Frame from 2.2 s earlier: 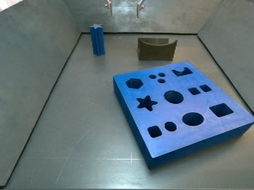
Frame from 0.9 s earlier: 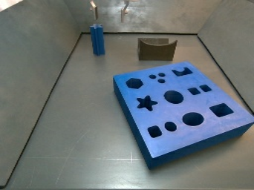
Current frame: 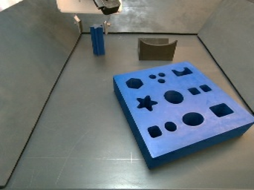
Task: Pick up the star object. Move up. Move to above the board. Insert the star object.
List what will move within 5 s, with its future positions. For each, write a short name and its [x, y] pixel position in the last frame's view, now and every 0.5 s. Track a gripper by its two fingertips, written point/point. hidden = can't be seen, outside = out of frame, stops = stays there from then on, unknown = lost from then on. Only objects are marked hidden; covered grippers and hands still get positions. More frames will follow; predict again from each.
blue star peg: [98, 40] [91, 42] [91, 42] [91, 41] [91, 37] [92, 28] [93, 16] [94, 4] hidden hidden hidden
gripper: [106, 34]/[84, 33] [98, 41]/[88, 41] [98, 41]/[88, 40] [98, 40]/[88, 40] [98, 37]/[88, 37] [100, 27]/[89, 27] [102, 12]/[90, 12] outside outside outside outside

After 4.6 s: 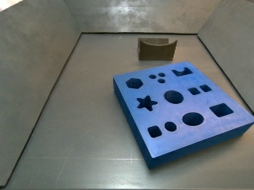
blue star peg: hidden hidden hidden hidden [156, 8] [167, 15] [177, 21] [173, 25] [166, 37] [155, 58] [153, 73]
gripper: outside outside outside outside [169, 5]/[147, 6] [182, 12]/[160, 14] [185, 14]/[161, 18] [177, 20]/[157, 25] [169, 37]/[150, 43] [161, 55]/[142, 59] [154, 76]/[138, 82]

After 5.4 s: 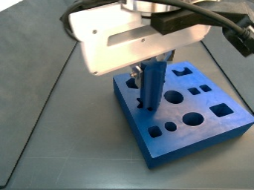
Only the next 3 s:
blue star peg: [152, 84] [153, 84] [152, 84] [149, 85] [147, 89] [144, 97] [144, 98]
gripper: [155, 80]/[139, 86] [156, 79]/[140, 85] [156, 79]/[140, 84] [151, 80]/[135, 84] [153, 83]/[136, 87] [149, 94]/[134, 97] [149, 96]/[133, 98]

